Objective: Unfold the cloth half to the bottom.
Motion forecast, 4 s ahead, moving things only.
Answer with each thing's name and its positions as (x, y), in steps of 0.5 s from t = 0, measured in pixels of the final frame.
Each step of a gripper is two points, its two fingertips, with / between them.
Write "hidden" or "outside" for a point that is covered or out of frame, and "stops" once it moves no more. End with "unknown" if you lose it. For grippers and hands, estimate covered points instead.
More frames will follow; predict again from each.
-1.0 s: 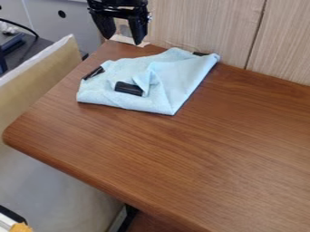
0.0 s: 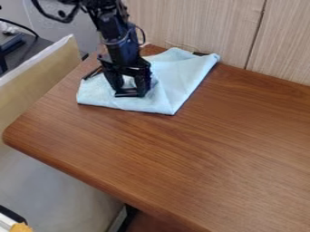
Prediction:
light blue cloth with black tape: (148, 81) (147, 81) (146, 80) (146, 80) (145, 81) (141, 85) (136, 90) (135, 95) (135, 95)
black robot gripper: (117, 91)/(142, 96) (119, 94)/(134, 98) (122, 95)/(127, 97) (121, 82)/(127, 84) (107, 80)/(112, 81) (83, 116)/(87, 117) (74, 147)/(79, 148) (77, 153)/(88, 156) (73, 137)/(97, 145)

